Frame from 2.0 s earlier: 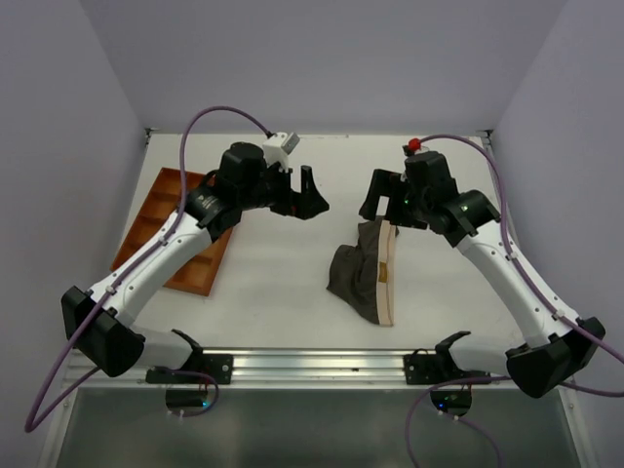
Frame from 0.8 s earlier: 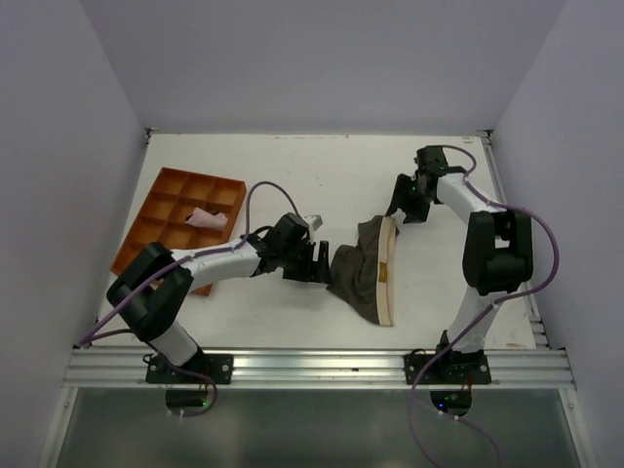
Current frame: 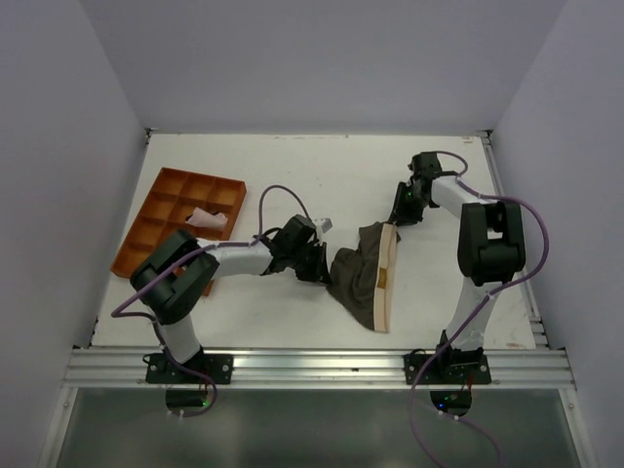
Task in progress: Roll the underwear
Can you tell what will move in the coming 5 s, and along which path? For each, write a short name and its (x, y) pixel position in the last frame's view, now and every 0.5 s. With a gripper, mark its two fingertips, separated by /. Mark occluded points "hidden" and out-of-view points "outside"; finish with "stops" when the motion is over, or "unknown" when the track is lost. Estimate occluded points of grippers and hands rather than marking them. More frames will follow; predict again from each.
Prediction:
dark olive underwear with beige waistband: (365, 275) (354, 252) (348, 242) (348, 242) (349, 242) (349, 242) (352, 240) (355, 243) (376, 237) (373, 165) (357, 241)
robot's left gripper: (331, 282)/(331, 282) (319, 220)/(324, 221) (287, 234)/(309, 237) (286, 266)/(305, 266) (295, 270)/(314, 270) (297, 269)/(316, 269) (307, 269)/(308, 269) (306, 266)/(306, 266) (316, 244)/(316, 244) (324, 141)/(324, 141) (297, 275)/(297, 275)
robot's right gripper: (390, 222)/(395, 224) (405, 232)/(405, 232) (398, 248)/(411, 253) (394, 245)/(407, 250) (401, 245)/(414, 249) (398, 245)/(410, 249) (401, 246)/(407, 248) (410, 255)/(410, 255) (423, 239)/(423, 239) (429, 145)/(429, 145) (410, 283)/(410, 283)

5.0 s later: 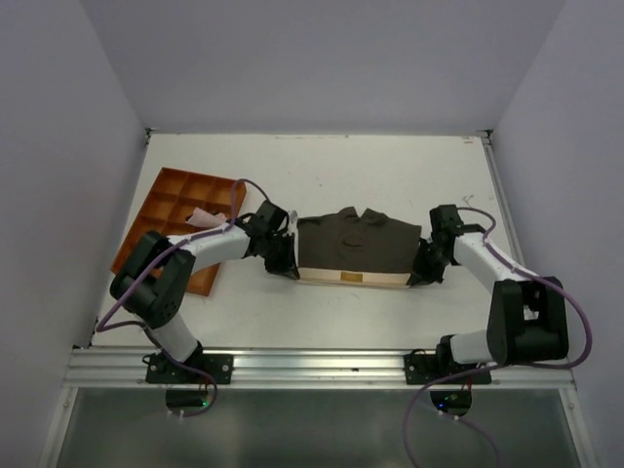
robot's left gripper: (297, 275)/(297, 275) (285, 279)/(302, 278) (293, 248)/(310, 249) (291, 245)/(307, 247) (287, 233)/(305, 234) (293, 233)/(301, 235) (300, 242)/(300, 242) (290, 236)/(292, 237) (278, 227)/(289, 228) (235, 195)/(253, 192) (230, 201)/(247, 197)
robot's right gripper: (410, 283)/(410, 283) (413, 280)/(421, 285) (407, 283)/(415, 287) (409, 291)/(416, 295) (414, 261)/(423, 264) (408, 249)/(417, 252) (410, 266)/(419, 269) (416, 255)/(424, 257) (378, 241)/(387, 240) (332, 288)/(341, 284) (326, 296)/(335, 291)

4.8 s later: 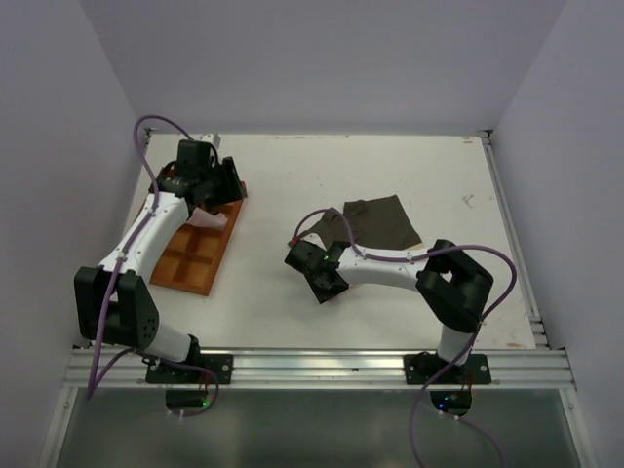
dark olive underwear with beige waistband: (360, 243) (360, 243) (360, 243) (363, 246) (364, 250) (364, 253) (361, 253) (353, 256) (346, 258) (336, 263) (327, 268)
robot's left gripper: (228, 200)/(245, 195) (231, 202)/(248, 198) (233, 203)/(250, 198) (238, 220)/(253, 214) (270, 250)/(286, 244) (277, 263)/(291, 255) (284, 267)/(298, 260) (290, 264)/(293, 263) (281, 262)/(281, 262) (261, 264)/(261, 264) (269, 239)/(269, 239)
robot's right gripper: (326, 295)/(335, 290) (325, 294)/(334, 289) (325, 300)/(334, 295) (338, 301)/(338, 301) (343, 308)/(343, 308) (338, 310)/(338, 310) (334, 312)/(334, 312) (330, 313)/(330, 313) (328, 315)/(328, 315) (309, 331)/(309, 331) (314, 314)/(314, 314)

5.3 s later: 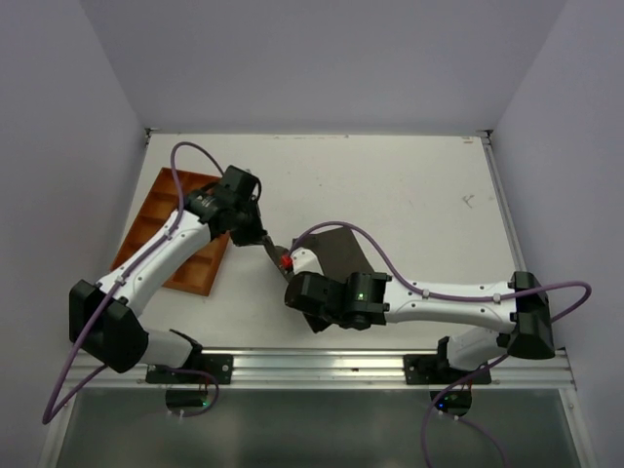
robot's left gripper: (263, 241)/(263, 241) (277, 230)/(277, 230) (316, 219)/(316, 219) (347, 225)/(347, 225) (344, 234)/(352, 234) (334, 215)/(351, 216) (310, 246)/(324, 247) (302, 241)/(315, 241) (330, 248)/(341, 248) (339, 276)/(350, 277) (321, 295)/(332, 297)
robot's right gripper: (310, 315)/(310, 315) (318, 301)/(318, 301) (337, 292)/(337, 292) (356, 295)/(356, 295) (364, 294)/(371, 293) (366, 285)/(372, 285) (361, 300)/(361, 299) (361, 304)/(361, 304) (357, 284)/(357, 284) (362, 299)/(362, 299) (359, 296)/(359, 296)

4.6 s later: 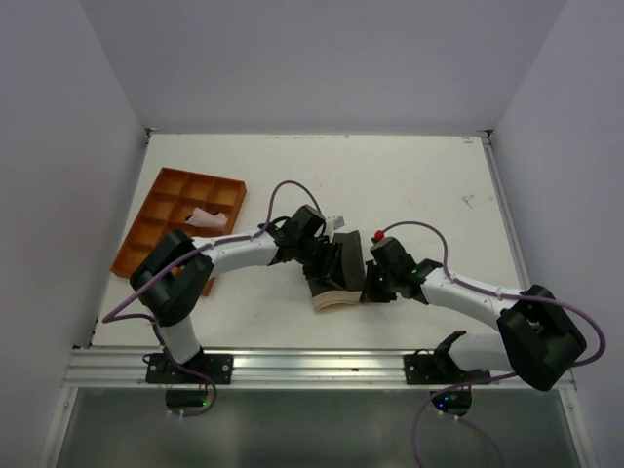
robot's left gripper: (334, 285)/(345, 286) (320, 295)/(331, 297) (323, 283)/(336, 286) (319, 292)/(331, 296) (329, 294)/(338, 298) (329, 296)/(339, 300) (319, 310)/(329, 313) (317, 309)/(327, 312) (327, 245)/(337, 248) (316, 237)/(327, 239) (314, 239)/(324, 240)
robot's right gripper: (362, 299)/(362, 299) (358, 295)/(358, 295) (360, 286)/(360, 286) (349, 279)/(349, 279) (349, 282)/(349, 282) (353, 284)/(353, 284) (356, 294)/(356, 294) (357, 294)/(357, 294) (342, 259)/(342, 259) (348, 239)/(348, 239) (360, 240)/(360, 240)

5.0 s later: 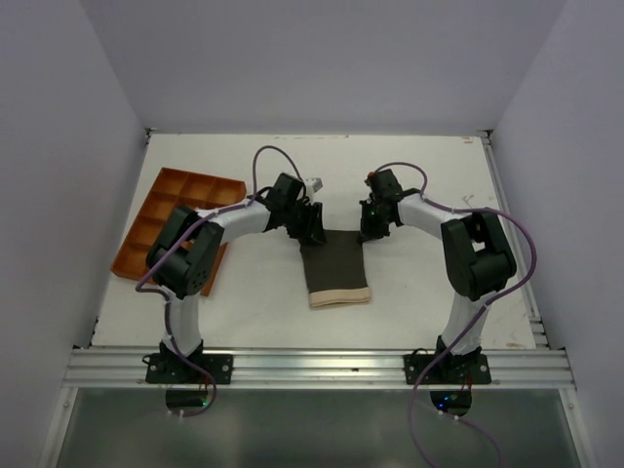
dark olive underwear with beige waistband: (335, 268) (335, 267) (334, 266) (335, 265) (336, 263) (348, 264) (358, 272) (361, 276) stops
robot's left gripper: (314, 239)/(324, 240) (321, 219)/(333, 221) (324, 262)/(335, 266) (315, 296)/(325, 298) (313, 295)/(324, 298) (317, 277)/(328, 283) (309, 269)/(322, 278) (341, 284)/(351, 296) (338, 303)/(347, 315) (342, 309)/(351, 321) (340, 276)/(353, 288)
robot's right gripper: (360, 240)/(360, 240) (362, 238)/(364, 238) (361, 232)/(370, 233) (359, 236)/(367, 237) (359, 242)/(363, 243) (382, 263)/(382, 263) (399, 285)/(399, 285) (397, 284)/(397, 284) (399, 287)/(399, 287) (401, 292)/(401, 292) (395, 280)/(400, 281)

